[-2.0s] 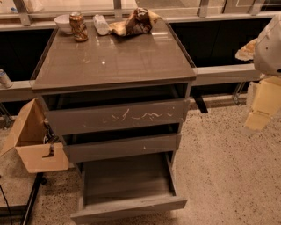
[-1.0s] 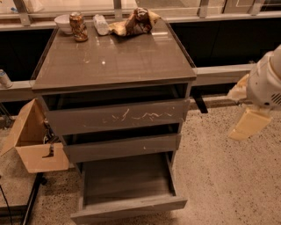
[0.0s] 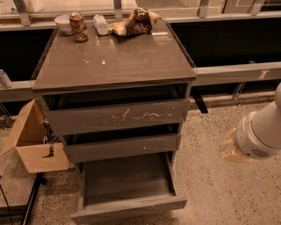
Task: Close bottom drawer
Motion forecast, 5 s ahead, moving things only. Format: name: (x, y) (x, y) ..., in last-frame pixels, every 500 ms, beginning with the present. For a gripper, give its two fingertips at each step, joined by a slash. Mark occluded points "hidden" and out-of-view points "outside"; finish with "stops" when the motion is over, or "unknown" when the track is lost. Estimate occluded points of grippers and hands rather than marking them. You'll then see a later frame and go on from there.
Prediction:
robot gripper with yellow fingers: (220, 149)/(222, 156) (217, 166)/(218, 172) (214, 182)/(215, 189) (208, 195)/(210, 201) (200, 200)/(202, 205) (195, 207)/(196, 212) (189, 214)/(191, 219) (188, 214)/(190, 219) (184, 214)/(186, 218) (180, 216)/(181, 221) (176, 218)/(178, 222)

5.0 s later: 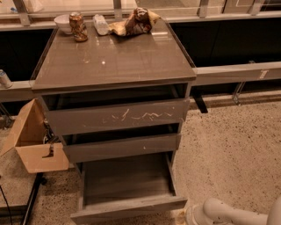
gray wooden drawer: (128, 187) (128, 187) (128, 187) (128, 187) (128, 187) (128, 187) (128, 187) (127, 180) (127, 178) stops
robot gripper with yellow fingers: (176, 218)/(178, 222) (173, 217)/(174, 221) (169, 215)/(170, 220) (166, 214)/(166, 218) (162, 212)/(162, 216) (159, 211)/(159, 214) (158, 210)/(159, 214) (161, 197)/(165, 222) (161, 195)/(165, 223) (158, 200)/(160, 223) (155, 205)/(156, 215)

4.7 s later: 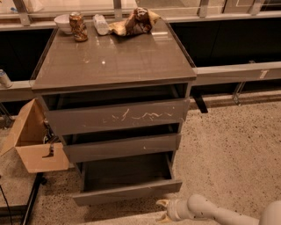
gray wooden drawer: (127, 178) (127, 178) (127, 178) (127, 178) (127, 178) (127, 178) (127, 178) (127, 178) (127, 178) (127, 176) (126, 170)
robot gripper with yellow fingers: (156, 203)/(157, 221) (155, 206)/(155, 213) (153, 205)/(153, 208) (151, 203)/(151, 206) (149, 200)/(150, 203) (148, 198)/(148, 201) (147, 196)/(148, 200) (147, 196)/(147, 200) (147, 195)/(147, 201) (148, 190)/(147, 206) (151, 179)/(150, 218)

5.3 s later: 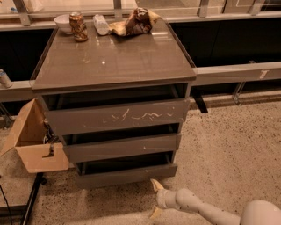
robot gripper with yellow fingers: (151, 179)/(150, 218) (146, 184)/(145, 209) (142, 190)/(141, 198) (140, 191)/(140, 194) (140, 187)/(140, 190) (142, 182)/(142, 185) (144, 177)/(144, 180) (144, 174)/(144, 177) (143, 172)/(143, 175) (142, 171)/(142, 174) (140, 171)/(140, 174)

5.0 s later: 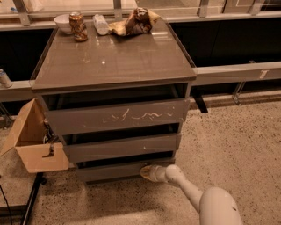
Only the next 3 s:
robot gripper with yellow fingers: (140, 171)/(140, 174) (142, 173)/(142, 176) (144, 179)/(145, 182) (144, 185)/(145, 188) (144, 185)/(145, 189) (145, 181)/(146, 194) (148, 169)/(148, 205)

